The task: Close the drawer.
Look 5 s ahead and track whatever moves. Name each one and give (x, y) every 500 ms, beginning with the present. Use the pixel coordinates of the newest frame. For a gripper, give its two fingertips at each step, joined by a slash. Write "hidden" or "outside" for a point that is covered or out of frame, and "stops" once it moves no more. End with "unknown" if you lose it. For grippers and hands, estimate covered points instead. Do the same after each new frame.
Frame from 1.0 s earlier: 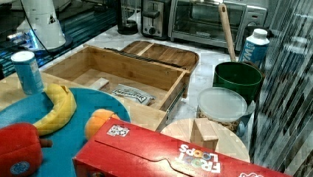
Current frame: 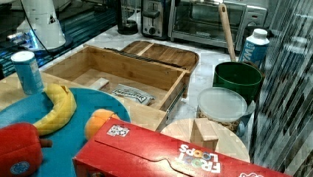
wooden drawer with black handle: (121, 82) (121, 82) (121, 82) (121, 82) (121, 82) (121, 82) (119, 83) (116, 87) (112, 90) (100, 101) (89, 112)
robot gripper: outside outside (171, 12)/(172, 11) (168, 20)/(170, 19) (165, 33)/(166, 32) (161, 47)/(163, 46) (156, 57)/(158, 56) (150, 63)/(152, 61) (144, 68)/(146, 66) (136, 79)/(138, 77) (124, 90)/(126, 87)

